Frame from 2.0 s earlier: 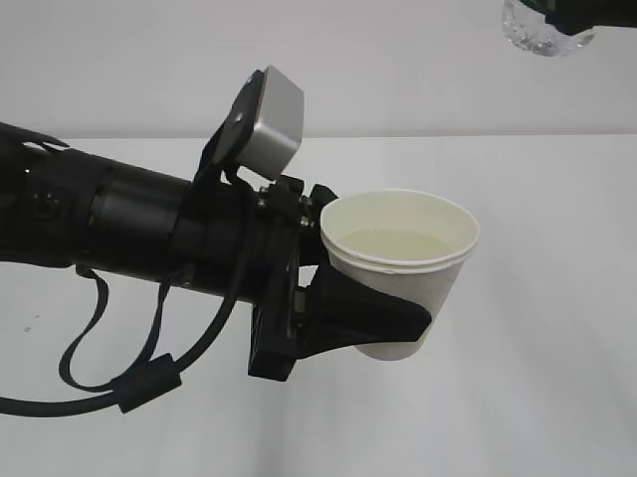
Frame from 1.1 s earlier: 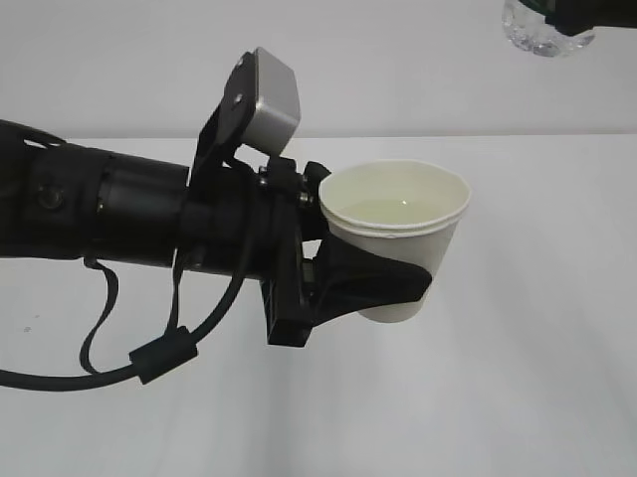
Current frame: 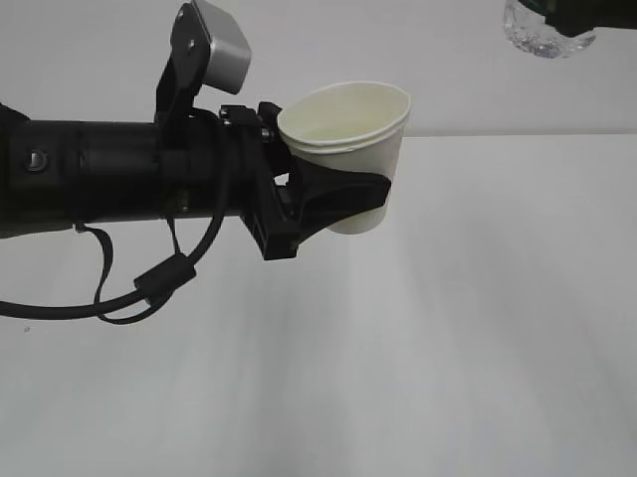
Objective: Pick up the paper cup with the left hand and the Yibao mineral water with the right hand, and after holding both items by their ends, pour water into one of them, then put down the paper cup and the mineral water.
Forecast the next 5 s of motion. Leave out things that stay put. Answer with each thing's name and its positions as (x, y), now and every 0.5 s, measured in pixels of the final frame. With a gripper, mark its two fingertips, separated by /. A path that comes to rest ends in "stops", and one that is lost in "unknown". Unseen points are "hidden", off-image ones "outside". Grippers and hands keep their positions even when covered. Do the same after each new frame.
white paper cup: (347, 153) (299, 124) (253, 99) (200, 82) (158, 76) (119, 74) (84, 85) (53, 106) (37, 126) (24, 146) (13, 172)
robot's left gripper: (356, 151)/(382, 184) (306, 122)/(332, 148) (260, 99)/(287, 120) (206, 83)/(233, 100) (166, 76)/(194, 90) (121, 76)/(152, 88) (74, 77)/(106, 86) (51, 107)/(83, 113) (44, 120)/(77, 126) (20, 138)/(54, 145) outside/(33, 174)

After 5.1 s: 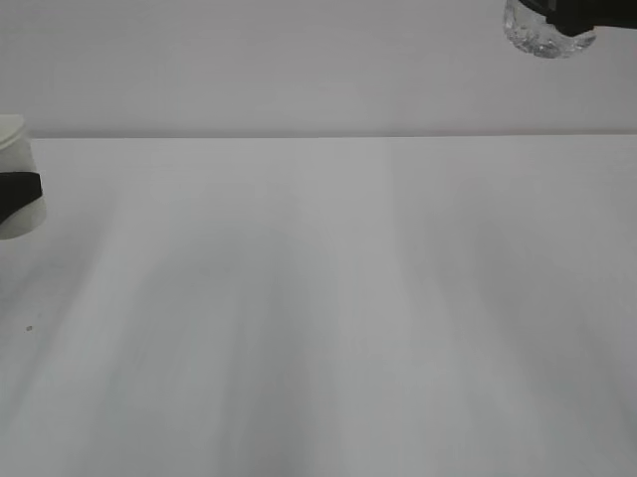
white paper cup: (13, 179) hidden hidden (2, 204) (5, 199) (12, 193) (21, 202) (30, 212) (39, 221) (46, 231) (53, 241)
robot's left gripper: outside/(29, 182) outside outside outside outside/(7, 194) outside/(29, 198) (16, 210)/(50, 215) (27, 218)/(60, 223) (32, 213)/(65, 218) (46, 229)/(77, 235) (54, 246)/(84, 252)

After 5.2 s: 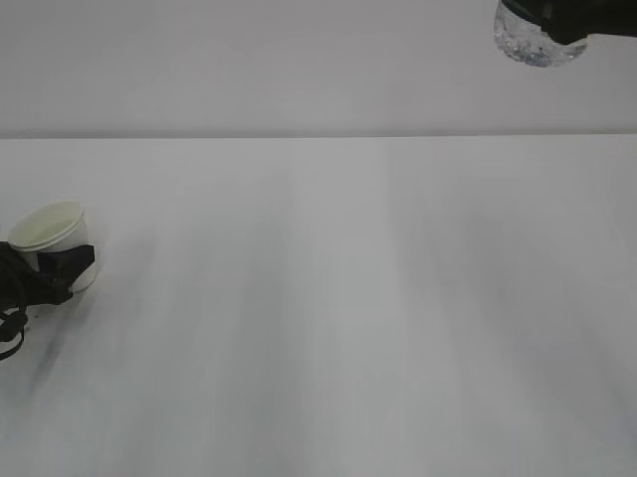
clear water bottle with green label: (541, 28) (538, 30) (536, 30) (534, 30) (533, 30) (532, 29) (531, 28) (530, 28) (533, 32) (537, 37) (590, 55)
robot's left gripper: (54, 246)/(85, 252) (50, 246)/(90, 254) (45, 253)/(86, 261) (30, 276)/(74, 284) (13, 272)/(60, 280) (2, 264)/(48, 272) outside/(31, 229) outside/(4, 178) outside outside outside
robot's right gripper: outside outside outside outside outside outside outside outside outside (489, 25)/outside (534, 68)/(582, 44)

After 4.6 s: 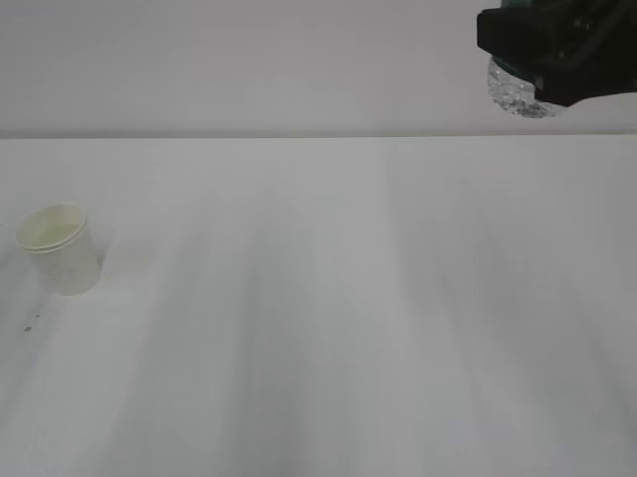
clear water bottle with green label: (538, 38) (590, 64) (589, 112) (600, 140) (611, 202) (620, 260) (625, 270) hidden (630, 258) (618, 221) (609, 200)
robot's right gripper: (496, 34)/(544, 8) (534, 81)/(581, 56) (536, 135)/(584, 115) (551, 153)/(601, 135) (568, 212)/(619, 196) (600, 241)/outside (630, 231)/outside outside (628, 227)/outside (591, 214)/outside (571, 204)/(623, 194)

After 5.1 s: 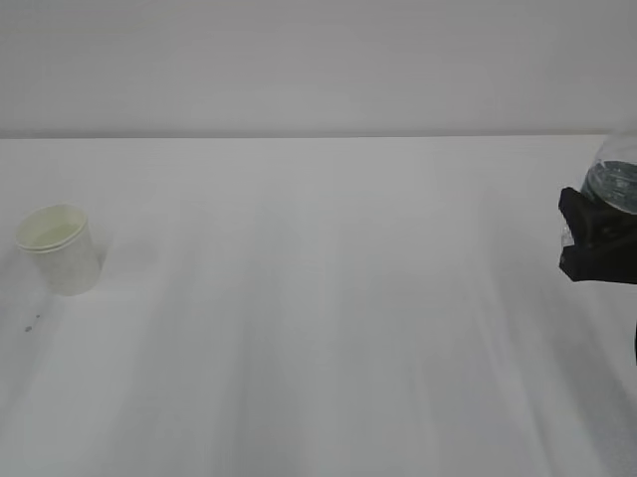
clear water bottle with green label: (607, 197) (596, 184) (587, 190) (578, 190) (567, 186) (553, 200) (539, 204) (530, 203) (527, 203) (524, 203) (520, 205)
robot's right gripper: (569, 201)/(620, 190) (553, 190)/(603, 180) (542, 210)/(589, 200) (532, 209)/(578, 200) (526, 199)/(571, 190) (515, 220)/(558, 211) (505, 220)/(545, 212) (497, 221)/(537, 212) (495, 217)/(535, 209) (493, 225)/(531, 217) (489, 221)/(526, 213)

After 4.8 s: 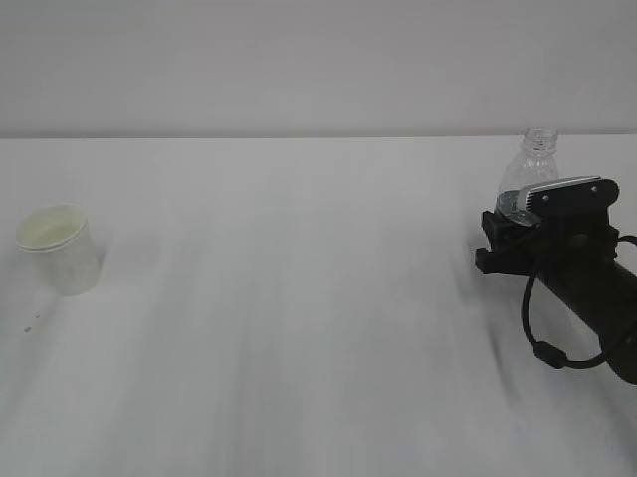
robot's right gripper: (489, 222)/(526, 214) (487, 219)/(523, 211) (483, 225)/(519, 218) (483, 226)/(519, 218) (483, 226)/(519, 218) (483, 226)/(519, 218) (482, 226)/(518, 218) (479, 227)/(519, 218) (477, 215)/(525, 205) (483, 215)/(531, 205) (491, 217)/(541, 207)

